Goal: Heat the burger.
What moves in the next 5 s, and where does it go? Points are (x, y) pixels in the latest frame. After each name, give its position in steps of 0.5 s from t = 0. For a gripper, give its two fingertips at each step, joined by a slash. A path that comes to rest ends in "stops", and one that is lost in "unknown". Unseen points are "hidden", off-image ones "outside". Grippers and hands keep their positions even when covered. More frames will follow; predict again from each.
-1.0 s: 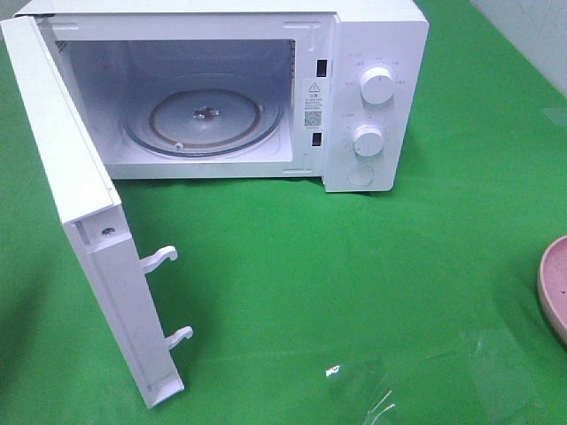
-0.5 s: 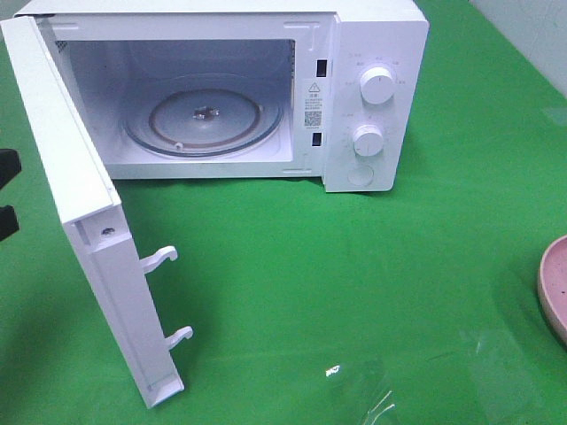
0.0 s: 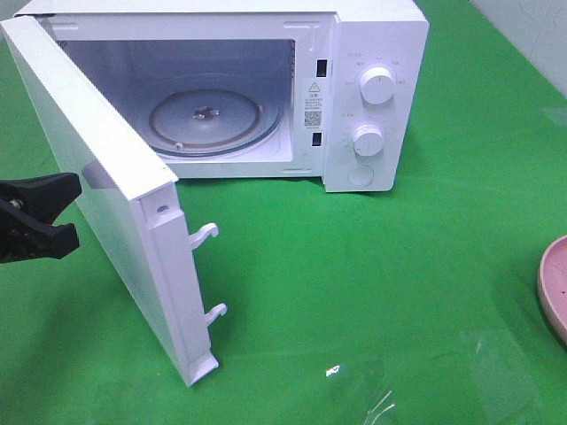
white microwave door: (113, 191) (163, 159) (173, 131) (182, 109) stops
black robot gripper: (79, 185)/(76, 237) (136, 160)/(148, 207) (186, 121)/(209, 157) (233, 96)/(263, 121) (268, 131)/(287, 148) (303, 165)/(310, 175) (305, 239)/(304, 250) (263, 262)/(257, 276) (120, 225)/(112, 239) outside outside

